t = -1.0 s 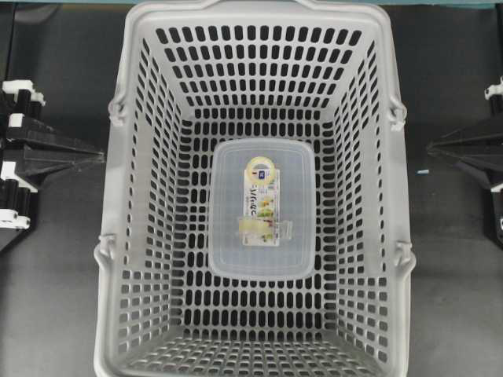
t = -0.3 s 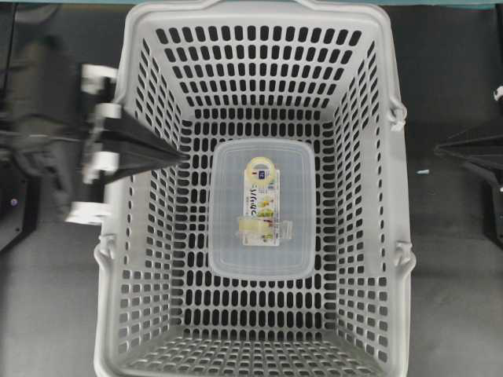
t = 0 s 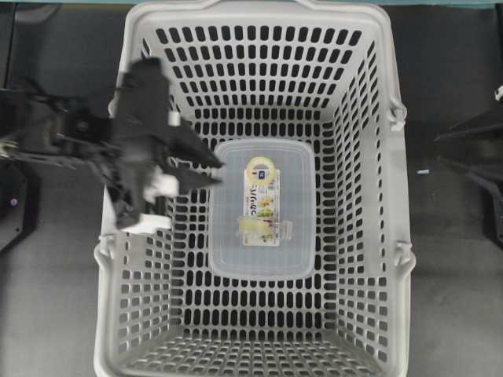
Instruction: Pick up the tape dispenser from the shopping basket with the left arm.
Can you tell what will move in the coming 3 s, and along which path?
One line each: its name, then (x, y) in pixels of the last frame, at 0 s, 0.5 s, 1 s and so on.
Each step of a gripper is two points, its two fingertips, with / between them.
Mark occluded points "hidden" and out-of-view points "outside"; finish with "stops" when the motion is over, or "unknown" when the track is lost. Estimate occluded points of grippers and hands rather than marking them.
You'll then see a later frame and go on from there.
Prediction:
clear tape dispenser with yellowish tape: (264, 229) (264, 229) (264, 229) (267, 225) (273, 197) (274, 188) (274, 187)
left gripper: (223, 164)/(222, 182) (258, 171)/(258, 230) (259, 187)/(257, 244) (259, 204)/(258, 234) (261, 182)/(260, 209) (261, 173)/(260, 201) (261, 172)/(260, 200)
right gripper: (435, 139)/(437, 159) (433, 126)/(439, 175) (433, 128)/(440, 179) stops

